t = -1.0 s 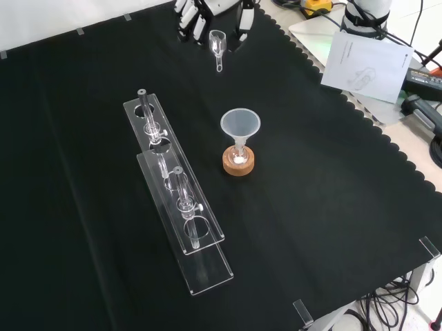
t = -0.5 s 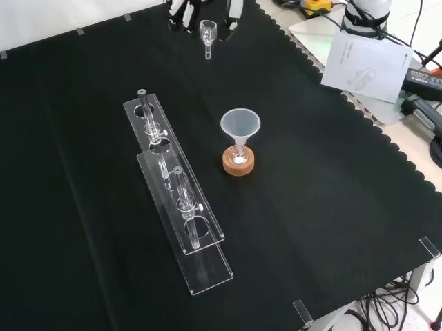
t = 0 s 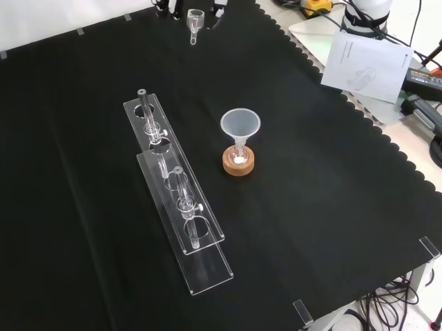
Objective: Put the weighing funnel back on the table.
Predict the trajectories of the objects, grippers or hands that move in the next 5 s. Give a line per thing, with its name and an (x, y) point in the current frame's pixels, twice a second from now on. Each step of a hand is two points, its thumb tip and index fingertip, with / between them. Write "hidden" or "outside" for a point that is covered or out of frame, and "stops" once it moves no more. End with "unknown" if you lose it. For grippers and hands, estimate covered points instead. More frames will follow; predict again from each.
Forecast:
clear glass weighing funnel: (195, 25) (184, 31) (168, 44) (156, 64) (152, 78) (151, 86) (151, 93) (151, 98) (151, 103) (151, 106) (151, 108)
five-fingered robot hand: (210, 28)/(180, 22) (198, 34)/(169, 29) (182, 47)/(154, 43) (171, 66)/(144, 63) (166, 80)/(140, 77) (165, 88)/(139, 85) (164, 95)/(139, 92) (164, 100)/(139, 98) (164, 105)/(139, 103) (164, 108)/(139, 105) (165, 110)/(138, 107)

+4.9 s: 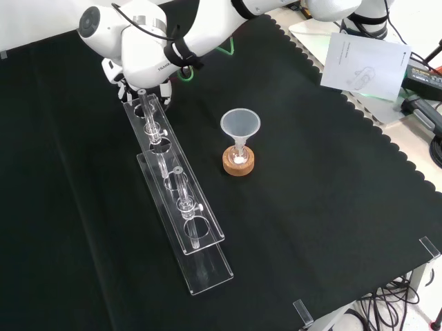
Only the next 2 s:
five-fingered robot hand: (164, 110)/(139, 107) (166, 111)/(136, 108) (166, 111)/(126, 109) (167, 102)/(120, 99) (168, 88)/(117, 81)

